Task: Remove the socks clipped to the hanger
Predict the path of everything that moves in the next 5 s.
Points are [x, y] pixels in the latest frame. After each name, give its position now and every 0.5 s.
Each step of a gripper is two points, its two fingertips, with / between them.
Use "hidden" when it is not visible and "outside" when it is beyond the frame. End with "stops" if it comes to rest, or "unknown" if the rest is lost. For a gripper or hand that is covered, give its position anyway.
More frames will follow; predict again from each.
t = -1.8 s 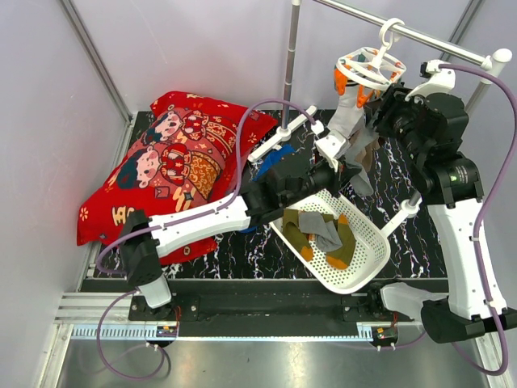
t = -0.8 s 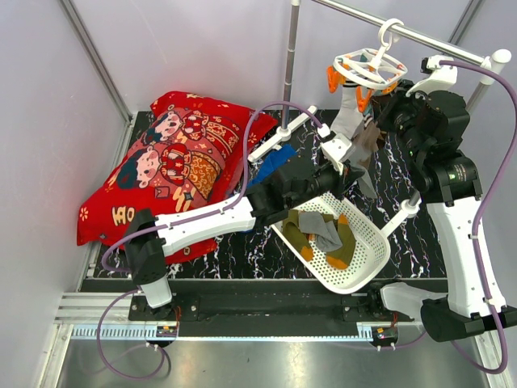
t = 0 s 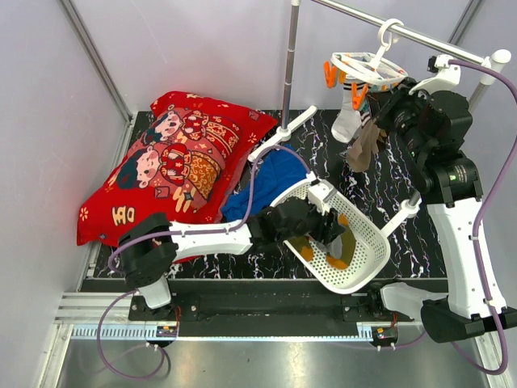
tan sock with striped cuff: [361, 142] [360, 143] [359, 139] [358, 146] [348, 147] [346, 146] [343, 143] [340, 141] [347, 147] [354, 152] [357, 154]
robot's left gripper: [333, 218]/[345, 228] [336, 166]/[361, 181] [351, 140]/[373, 152] [359, 147]/[359, 147] [351, 142]/[351, 142] [350, 144]/[350, 144] [341, 137]/[341, 137] [341, 138]/[341, 138] [347, 142]/[347, 142] [358, 154]/[358, 154] [362, 162]/[362, 162]
robot's right gripper: [372, 95]/[374, 96] [369, 84]/[370, 85] [363, 86]/[364, 86] [366, 92]/[372, 96] [386, 102]/[402, 108] [385, 103]/[398, 108] [388, 96]/[403, 101] [366, 99]/[378, 102] [365, 97]/[377, 101] [372, 97]/[385, 101] [362, 96]/[377, 99]

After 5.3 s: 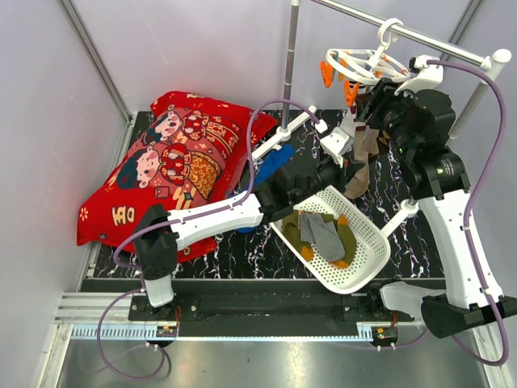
white round clip hanger: [367, 65] [368, 67] [368, 67] [368, 67] [367, 67] [367, 67] [367, 66] [365, 64] [363, 63] [360, 60] [359, 56]
tan sock with striped cuff: [359, 157] [359, 155] [359, 154] [359, 154] [359, 153] [360, 153] [363, 155] [363, 153] [358, 175] [330, 219] [323, 223]
brown argyle sock: [383, 128] [383, 126] [384, 127] [383, 127] [384, 127] [384, 128] [382, 128] [383, 129] [382, 131] [380, 135] [378, 140]
white sock with black stripes: [347, 116] [346, 115] [346, 114] [347, 114] [347, 114] [347, 114] [347, 114] [348, 115] [351, 119] [352, 122] [351, 127]
robot's left gripper: [364, 162]/[364, 162] [363, 161]/[363, 161] [362, 160]/[362, 160] [362, 160]/[362, 160] [363, 160]/[363, 160] [366, 158]/[366, 158] [369, 161]/[369, 161] [370, 160]/[370, 160] [367, 167]/[367, 167] [328, 212]/[341, 221] [326, 184]/[349, 198]
robot's right gripper: [358, 97]/[374, 99] [367, 91]/[386, 94] [380, 99]/[401, 104] [378, 101]/[397, 106] [374, 93]/[393, 97] [371, 95]/[388, 98] [363, 97]/[380, 99] [369, 96]/[376, 97] [371, 94]/[371, 94] [363, 91]/[363, 91] [356, 82]/[357, 82]

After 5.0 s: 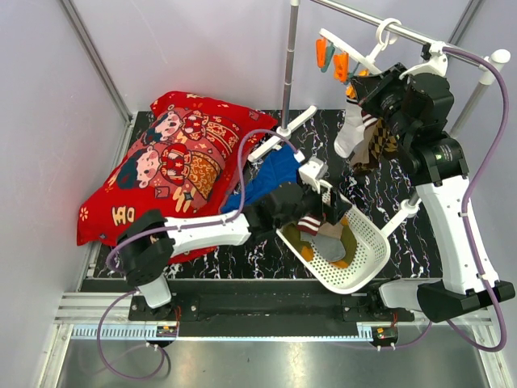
tan sock with striped cuff: [364, 141] [363, 142] [361, 144] [358, 143] [354, 143] [361, 157] [362, 155] [365, 156] [365, 173] [341, 212] [334, 227]
brown argyle sock: [378, 140] [375, 141] [374, 146] [373, 145] [372, 136] [378, 139] [377, 136] [378, 136] [375, 136] [372, 144] [366, 145]
brown argyle sock: [389, 136] [388, 137] [387, 141] [387, 139] [385, 132] [390, 141] [387, 135] [389, 137] [386, 136] [383, 140] [378, 145]
white sock with black stripes: [351, 127] [350, 128] [349, 129] [349, 127] [348, 120] [355, 123] [353, 121] [355, 120] [358, 122] [357, 123] [365, 127]
robot's left gripper: [328, 190]/[350, 204] [329, 148]/[354, 161] [351, 136]/[376, 150] [359, 145]/[359, 145] [357, 152]/[357, 152] [362, 163]/[362, 163] [365, 163]/[365, 163] [368, 162]/[368, 162] [370, 164]/[370, 164] [349, 203]/[351, 205] [328, 212]/[346, 227]
robot's right gripper: [357, 83]/[357, 83] [354, 79]/[354, 80] [355, 77]/[355, 77] [353, 80]/[357, 83] [365, 94]/[382, 103] [384, 95]/[406, 103] [367, 100]/[389, 105] [375, 97]/[393, 100] [386, 97]/[386, 97] [379, 95]/[379, 95] [370, 89]/[370, 89]

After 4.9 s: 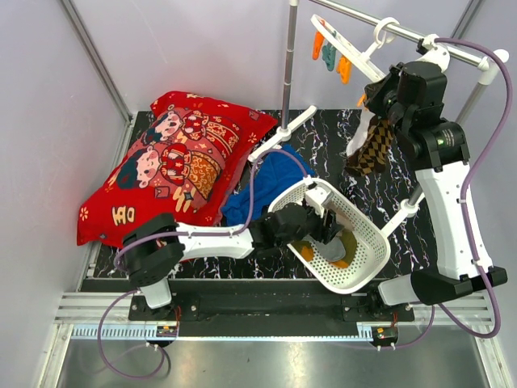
white round clip hanger: [355, 56] [355, 55] [355, 55] [355, 57] [364, 56] [372, 57] [370, 58] stops
tan sock with striped cuff: [334, 222] [334, 237] [335, 250] stops
brown argyle sock: [368, 145] [364, 145] [360, 146] [359, 150] [359, 153] stops
brown argyle sock: [380, 144] [375, 146] [371, 150] [370, 154] [379, 156] [389, 146] [385, 147] [382, 148] stops
white sock with black stripes: [361, 127] [373, 128] [384, 131] [386, 136] [381, 135] hidden hidden [389, 140] [385, 140] stops
robot's left gripper: [331, 215]/[344, 225] [315, 209]/[340, 225] [327, 159]/[354, 174] [339, 140]/[362, 155] [360, 154]/[360, 154] [360, 155]/[360, 155] stops
robot's right gripper: [372, 90]/[372, 90] [368, 89]/[368, 89] [360, 87]/[360, 87] [358, 85]/[358, 85] [352, 87]/[360, 94] [373, 96]/[390, 108] [381, 93]/[401, 104] [376, 99]/[394, 107] [375, 99]/[391, 106] [374, 99]/[388, 105] [375, 99]/[387, 104]

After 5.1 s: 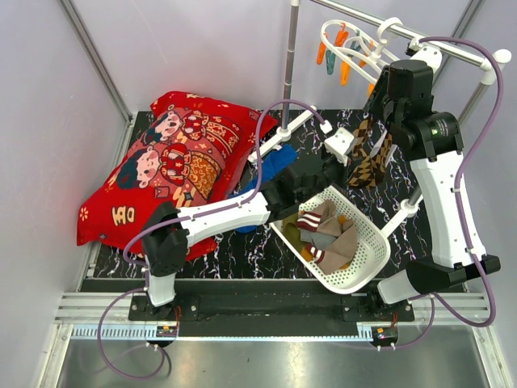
brown argyle sock: [361, 154] [362, 158] [350, 186] [331, 221] [326, 231] stops
brown argyle sock: [380, 153] [375, 156] [374, 155] [371, 155] [369, 153] [368, 153] [366, 155] [364, 157] [369, 161] stops
robot's left gripper: [361, 159]/[361, 159] [362, 158]/[362, 158] [346, 188]/[346, 188] [318, 226]/[331, 237] [325, 190]/[350, 209] [347, 158]/[373, 175] [368, 158]/[368, 158] [361, 158]/[361, 158] [367, 166]/[367, 166] stops
robot's right gripper: [373, 99]/[388, 104] [381, 101]/[382, 101] [381, 100]/[381, 100] [376, 100]/[376, 100] [370, 98]/[370, 98] [365, 96]/[365, 96] [363, 95]/[366, 96] [376, 96]/[393, 106] [393, 107]/[411, 116] [381, 104]/[401, 111] [378, 103]/[397, 109]

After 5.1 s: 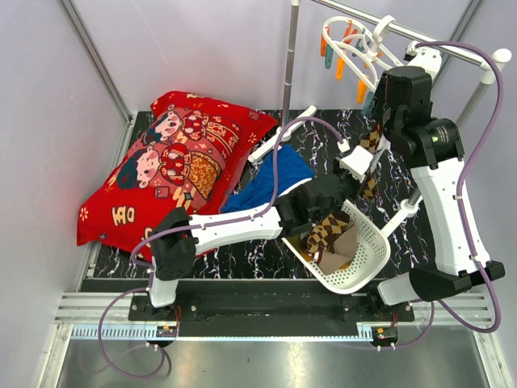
brown argyle sock: [370, 161] [369, 161] [363, 169] [340, 209] [325, 235] [323, 238] stops
robot's left gripper: [368, 167]/[368, 167] [368, 167]/[368, 167] [360, 179]/[360, 179] [327, 220]/[328, 220] [310, 224]/[334, 241] [312, 213]/[339, 228] [315, 238]/[332, 249] [329, 229]/[332, 231] [312, 222]/[335, 237] [334, 157]/[363, 173] [360, 148]/[386, 162]
robot's right gripper: [378, 103]/[397, 109] [381, 105]/[390, 108] [386, 105]/[386, 105] [385, 104]/[385, 104] [381, 103]/[381, 103] [380, 101]/[380, 101] [381, 101]/[381, 101] [381, 101]/[381, 101] [380, 100]/[380, 100] [377, 95]/[377, 95] [376, 88]/[376, 88]

